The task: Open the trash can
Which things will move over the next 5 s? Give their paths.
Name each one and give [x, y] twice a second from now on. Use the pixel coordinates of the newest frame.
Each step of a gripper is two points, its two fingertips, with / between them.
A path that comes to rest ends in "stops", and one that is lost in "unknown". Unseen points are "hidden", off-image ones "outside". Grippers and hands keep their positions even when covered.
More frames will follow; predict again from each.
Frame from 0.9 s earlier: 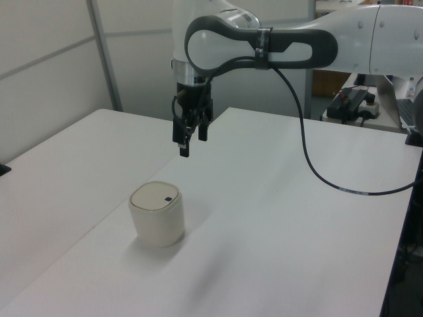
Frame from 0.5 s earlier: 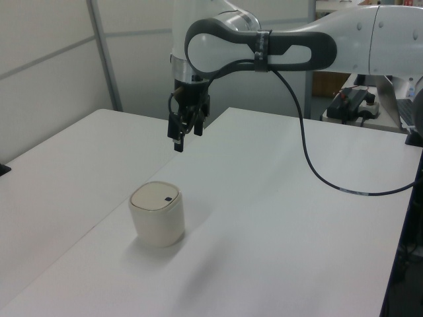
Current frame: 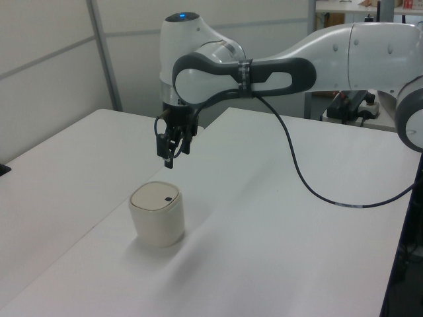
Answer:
cream trash can lid: [155, 196] [155, 196] [155, 196] [155, 196] [154, 197] [146, 186] [139, 177] stops
gripper: [186, 152]/[169, 166] [177, 172]/[171, 177] [170, 185]/[170, 185] [171, 194]/[170, 194] [167, 198]/[167, 198] [163, 186]/[162, 186] [194, 151]/[189, 155] [223, 129]/[208, 144] [236, 107]/[219, 125] [241, 103]/[223, 120] [241, 102]/[223, 120]

